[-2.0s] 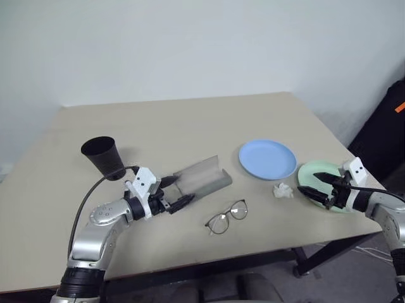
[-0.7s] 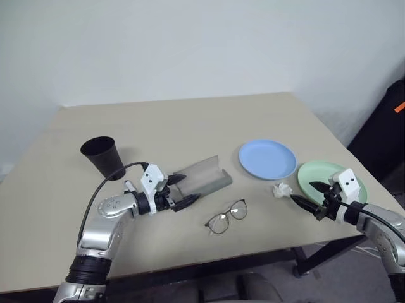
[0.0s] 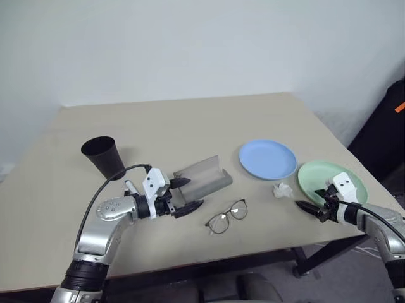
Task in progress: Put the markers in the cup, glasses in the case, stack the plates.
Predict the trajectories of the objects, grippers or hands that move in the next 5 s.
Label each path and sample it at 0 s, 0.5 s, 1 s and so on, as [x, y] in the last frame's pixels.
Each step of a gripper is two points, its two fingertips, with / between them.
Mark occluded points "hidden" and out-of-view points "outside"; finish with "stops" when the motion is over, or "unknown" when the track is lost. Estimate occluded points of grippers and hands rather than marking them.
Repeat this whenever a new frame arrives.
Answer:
green plate: [332, 186] [330, 183] [330, 169] [309, 141] [280, 147] [271, 151] [263, 155] stops
crumpled white tissue: [282, 191] [282, 191] [282, 191] [282, 191] [282, 191] [279, 189] [276, 188] [275, 187] [275, 187] [275, 187] [277, 170]
marker with blue cap: [137, 196] [137, 196] [137, 196] [137, 196] [135, 197] [132, 198] stops
left gripper: [191, 180]/[204, 201] [193, 179]/[206, 200] [194, 178]/[207, 198] [195, 174]/[208, 195] [195, 174]/[209, 193] [196, 173]/[209, 193] stops
right gripper: [295, 202]/[315, 191] [304, 197]/[310, 193] [308, 178]/[314, 175] [287, 154]/[293, 151] [265, 160]/[269, 156] [257, 167]/[261, 163] [248, 168]/[255, 153] [270, 170]/[275, 160] [274, 186]/[278, 179] [278, 193]/[282, 187] [281, 174]/[284, 171]

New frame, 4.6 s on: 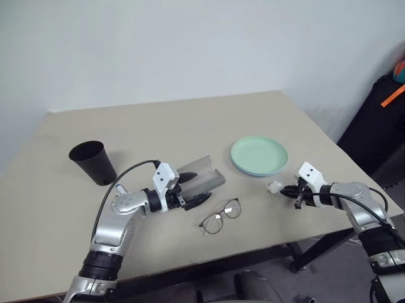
crumpled white tissue: [275, 187] [278, 165] [277, 153] [277, 157] [276, 161] stops
left gripper: [198, 174]/[212, 193] [198, 174]/[212, 194] [199, 174]/[213, 194] [204, 173]/[217, 193] [209, 172]/[221, 192] [216, 181]/[223, 203] [215, 197]/[220, 218] [216, 204]/[222, 220] [220, 207]/[224, 217] [224, 210]/[225, 213] [223, 193]/[223, 196]
right gripper: [280, 192]/[283, 188] [281, 169]/[285, 166] [281, 157]/[284, 154] [273, 165]/[277, 153] [265, 172]/[270, 153] [258, 183]/[264, 160] [255, 191]/[260, 169] [252, 194]/[258, 172] stops

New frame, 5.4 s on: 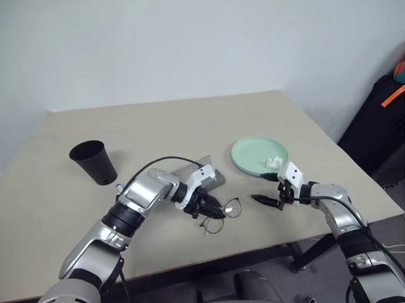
eyeglasses: [221, 217] [223, 217] [226, 215] [214, 198] [202, 181] [202, 185] [202, 206] [205, 209] [201, 199] stops
gray glasses case: [197, 181] [197, 181] [197, 181] [197, 181] [197, 181] [198, 184] [204, 201] [205, 204] [202, 203] stops
left gripper: [222, 208]/[225, 217] [226, 214]/[227, 218] [228, 211]/[230, 215] [217, 196]/[218, 199] [205, 180]/[206, 184] [205, 185]/[205, 189] [204, 206]/[204, 210] [208, 208]/[208, 211] [207, 199]/[207, 203] [208, 186]/[209, 191] [209, 181]/[209, 183]

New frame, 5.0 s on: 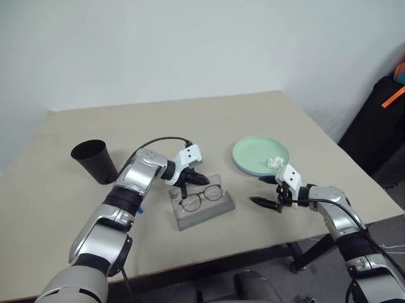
gray glasses case: [202, 203] [203, 203] [204, 203] [205, 206] [206, 209] stops
left gripper: [209, 181]/[209, 183] [208, 190]/[208, 193] [209, 201]/[208, 205] [213, 195]/[213, 198] [212, 197]/[212, 200] [211, 202]/[211, 205] [210, 206]/[209, 210] [213, 173]/[213, 175] [172, 154]/[175, 155] [138, 172]/[145, 172] [125, 185]/[139, 184]
right gripper: [249, 198]/[258, 179] [249, 198]/[258, 178] [249, 198]/[258, 178] [249, 197]/[258, 178] [249, 197]/[258, 178] [247, 203]/[254, 184] [246, 207]/[252, 187] [246, 205]/[252, 186] [246, 200]/[253, 181] stops

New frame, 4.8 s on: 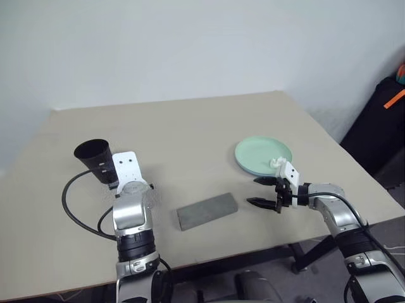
marker with blue cap: hidden hidden [133, 198] hidden [137, 196] hidden [75, 100] [71, 113] [68, 122] [84, 140] [104, 162]
left gripper: [127, 182]/[139, 181] [124, 189]/[139, 188] [124, 194]/[139, 193] [128, 194]/[137, 193] [128, 167]/[132, 167] [112, 110]/[116, 109] [85, 89]/[90, 89] [67, 104]/[72, 104] [65, 114]/[70, 114] [62, 107]/[77, 107] [59, 97]/[86, 97]

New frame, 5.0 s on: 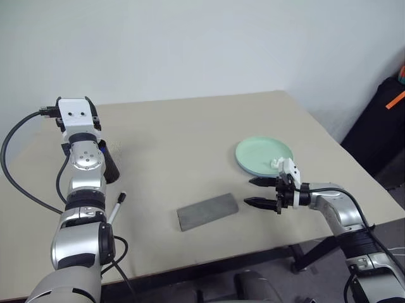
marker with black cap: [114, 211] [114, 211] [114, 211] [114, 211] [114, 211] [115, 210] [117, 163] [118, 117] hidden hidden hidden
left gripper: [59, 97]/[86, 97] [87, 107]/[113, 107] [111, 139]/[135, 143] [116, 174]/[137, 180] [113, 191]/[130, 195] [119, 193]/[130, 196] [121, 144]/[127, 145] [95, 91]/[101, 91] [67, 94]/[72, 93] [67, 107]/[82, 106] [59, 107]/[90, 106]

